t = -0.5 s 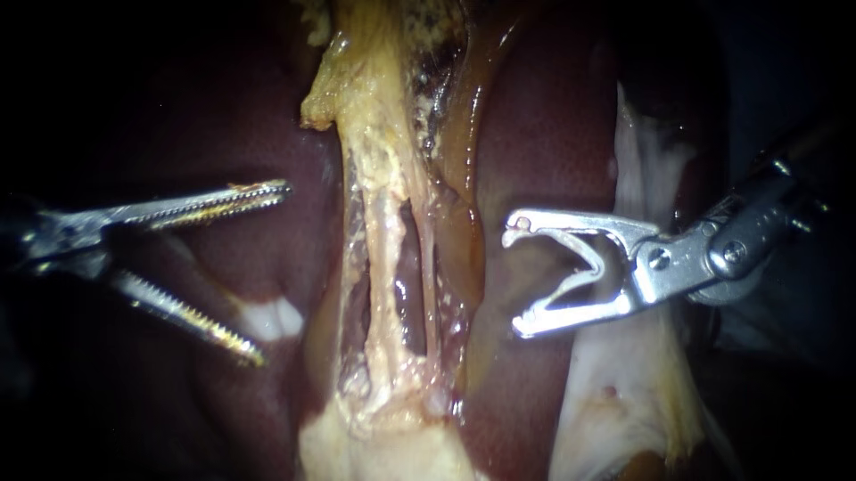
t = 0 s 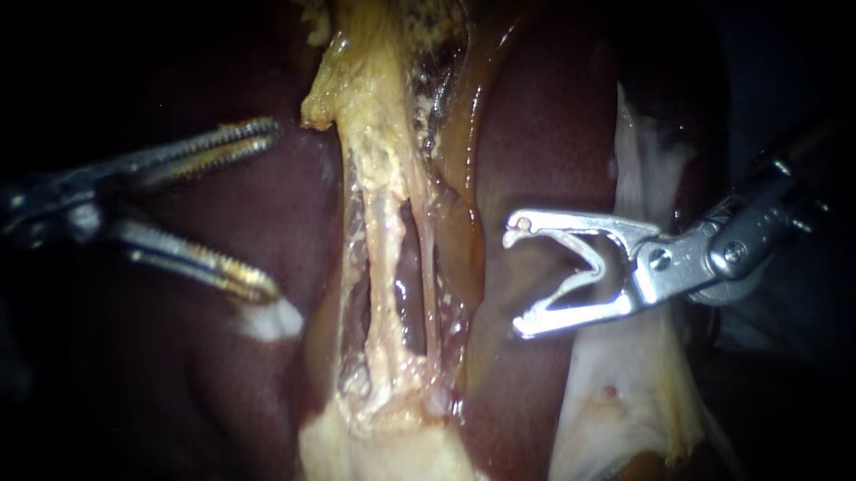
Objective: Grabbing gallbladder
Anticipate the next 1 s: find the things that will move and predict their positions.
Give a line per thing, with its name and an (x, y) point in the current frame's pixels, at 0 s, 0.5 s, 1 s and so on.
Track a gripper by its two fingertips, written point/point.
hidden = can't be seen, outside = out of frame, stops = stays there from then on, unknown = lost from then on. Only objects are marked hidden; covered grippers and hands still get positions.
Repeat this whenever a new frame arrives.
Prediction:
left gripper: (277, 127)/(277, 294) (292, 50)/(327, 141) (333, 52)/(372, 119)

